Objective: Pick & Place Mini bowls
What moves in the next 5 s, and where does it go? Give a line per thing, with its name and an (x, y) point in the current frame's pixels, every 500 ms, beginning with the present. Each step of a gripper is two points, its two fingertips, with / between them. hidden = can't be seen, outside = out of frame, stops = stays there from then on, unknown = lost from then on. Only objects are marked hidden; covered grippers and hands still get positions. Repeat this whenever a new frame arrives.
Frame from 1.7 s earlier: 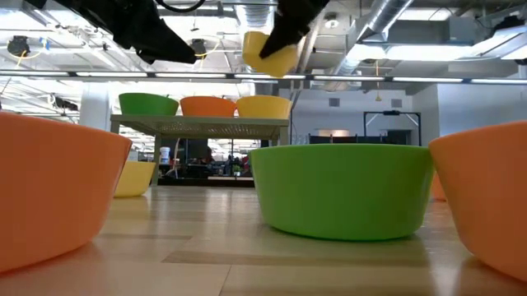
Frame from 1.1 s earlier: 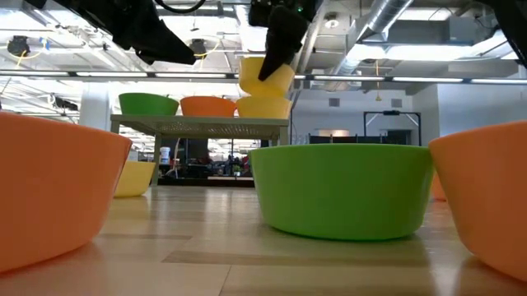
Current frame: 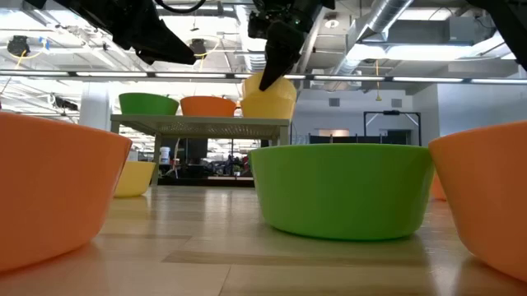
yellow bowl: (268, 91) (267, 96) (265, 100) (263, 104) stops
orange bowl: (436, 181) (436, 181) (436, 181) (436, 181) (436, 181) (436, 181) (436, 181) (436, 181) (436, 181) (434, 180) (424, 178)
robot's right gripper: (260, 89)/(260, 90) (254, 85)/(255, 87) (255, 86)/(255, 86) (255, 85)/(256, 86) (278, 44)/(276, 49) (328, 51)/(327, 57) (430, 139)/(440, 141) (429, 161)/(440, 163) (439, 185)/(450, 183) (429, 178)/(431, 177) (404, 160)/(404, 160)

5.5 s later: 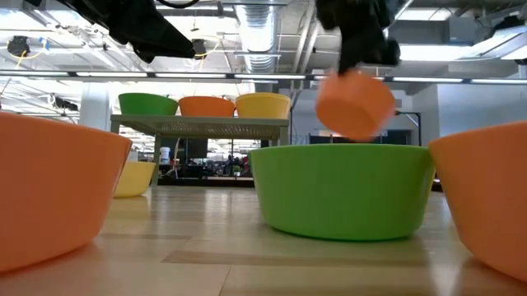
orange bowl: (355, 105) (243, 25) (232, 45) (220, 65) (216, 77) (215, 82) (212, 87) (209, 92) (207, 101) stops
robot's left gripper: (193, 53)/(190, 48) (176, 32)/(173, 26) (167, 16)/(166, 10) (167, 18)/(166, 12) (167, 20)/(165, 14) (167, 21)/(165, 15) (167, 21)/(165, 15) (166, 22)/(165, 16) (166, 22)/(165, 16) (165, 22)/(164, 16) (162, 24)/(159, 14)
robot's right gripper: (339, 74)/(339, 74) outside (215, 43)/(215, 43) (219, 63)/(219, 63) (224, 74)/(224, 74) (225, 74)/(225, 74) (226, 75)/(225, 74) (222, 72)/(222, 71) (216, 91)/(216, 91) (220, 37)/(220, 37) outside

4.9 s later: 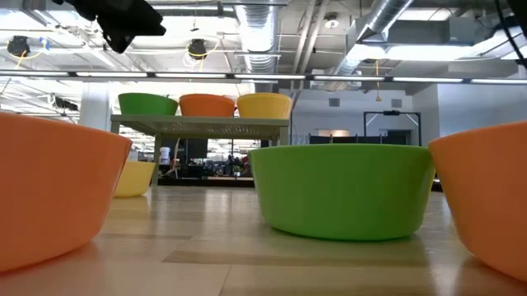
green bowl: hidden hidden hidden hidden hidden hidden hidden (145, 71) (143, 83) (142, 91) (143, 95)
robot's left gripper: (163, 30)/(160, 21) (73, 46)/(59, 32) outside outside outside (40, 89)/(40, 89) (127, 42)/(127, 42) (125, 74)/(125, 74) (124, 90)/(124, 90) (120, 84)/(121, 84) (121, 92)/(125, 91)
robot's right gripper: outside (294, 49)/(294, 49) (279, 57)/(279, 57) (275, 64)/(275, 64) (276, 64)/(276, 64) (275, 65)/(275, 65) stops

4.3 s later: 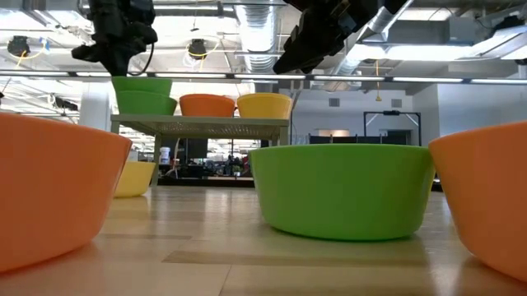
yellow bowl: (385, 183) (385, 183) (385, 183) (385, 183) (385, 183) (385, 183) (385, 183) (385, 183) (386, 166) (386, 138) (295, 64)
robot's left gripper: (119, 84)/(119, 84) (121, 86)/(122, 86) (119, 89)/(124, 88) (129, 21)/(130, 16) (150, 17)/(148, 10) (166, 46)/(164, 42) (164, 53)/(162, 49) (164, 53)/(162, 48) (165, 53)/(162, 48) stops
robot's right gripper: (274, 69)/(274, 69) (274, 69)/(274, 69) (275, 69)/(275, 69) (274, 68)/(274, 68) (273, 68)/(273, 68) (277, 64)/(275, 71) (400, 115)/(403, 122) (448, 165)/(456, 167) (457, 171)/(458, 171) (402, 125)/(402, 125) (294, 34)/(294, 34)

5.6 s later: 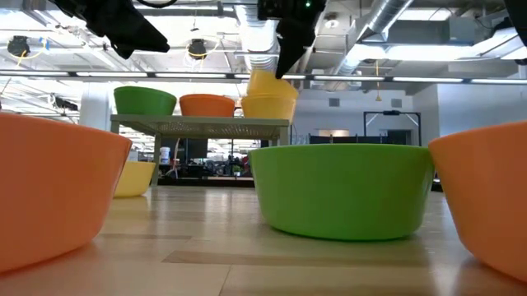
yellow bowl: (272, 89) (271, 91) (271, 95) (271, 100) stops
orange bowl: (37, 191) (37, 191) (37, 191) (37, 191) (37, 191) (37, 191) (37, 191) (37, 191) (42, 174) (102, 64) (186, 28)
robot's left gripper: (167, 48)/(165, 43) (168, 47)/(166, 42) (169, 44)/(167, 39) (170, 43)/(168, 37) (157, 11)/(149, 1) (142, 37)/(127, 24) (125, 49)/(101, 22) (114, 133)/(72, 96) (106, 185)/(78, 168) (160, 104)/(159, 104) (194, 15)/(194, 15)
robot's right gripper: (277, 77)/(277, 77) (277, 80)/(277, 80) (283, 83)/(283, 83) (282, 83)/(280, 81) (276, 59)/(274, 58) (312, 73)/(311, 73) (310, 75)/(309, 75) (309, 78)/(309, 78) (309, 78)/(309, 78) (308, 77)/(308, 77) (300, 70)/(300, 70)

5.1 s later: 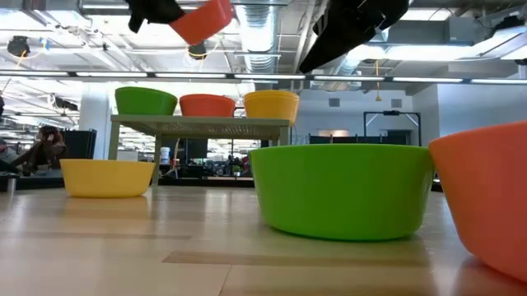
orange bowl: (203, 21) (204, 68) (207, 85) (206, 92) (205, 99) stops
robot's left gripper: (190, 24)/(190, 23) (191, 69)/(191, 69) (193, 90)/(194, 90) (193, 90)/(194, 89) (189, 93)/(193, 90) (191, 92)/(191, 92) (192, 92)/(193, 90) (191, 92)/(195, 89) (201, 34)/(201, 32) (201, 8)/(201, 7) (198, 6)/(198, 6)
robot's right gripper: (301, 70)/(300, 70) (301, 70)/(301, 70) (301, 70)/(301, 70) (301, 70)/(301, 70) (301, 70)/(301, 70) (298, 74)/(298, 74) (298, 74)/(298, 74) (298, 74)/(298, 74) (300, 88)/(300, 88) (299, 115)/(299, 115) (290, 103)/(290, 103)

